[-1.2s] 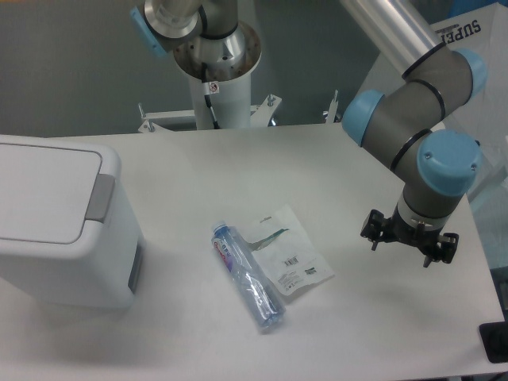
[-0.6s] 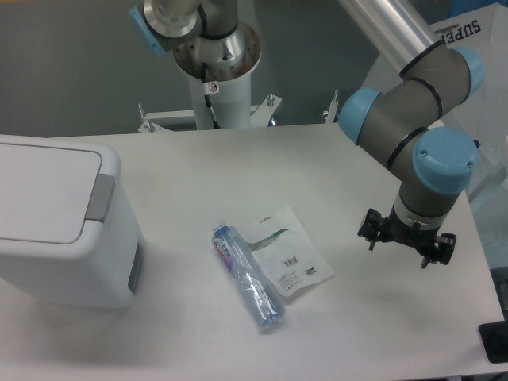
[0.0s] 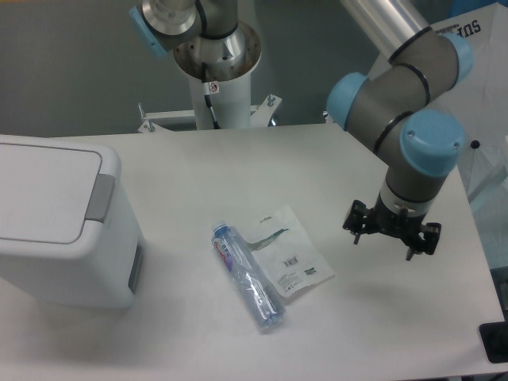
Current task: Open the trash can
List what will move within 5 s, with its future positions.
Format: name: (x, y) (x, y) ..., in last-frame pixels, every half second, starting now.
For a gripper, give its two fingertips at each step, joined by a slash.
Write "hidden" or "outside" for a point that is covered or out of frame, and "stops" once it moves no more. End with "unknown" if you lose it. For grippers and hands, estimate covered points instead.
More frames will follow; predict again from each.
gripper: (410, 255)/(361, 240) (384, 248)/(335, 234) (337, 236)/(285, 222) (251, 233)/(194, 218) (191, 220)/(132, 202) (165, 220)/(107, 201) (161, 222)/(104, 203) (162, 224)/(105, 205) (182, 235)/(121, 217) (296, 254)/(236, 242) (360, 273)/(307, 264)

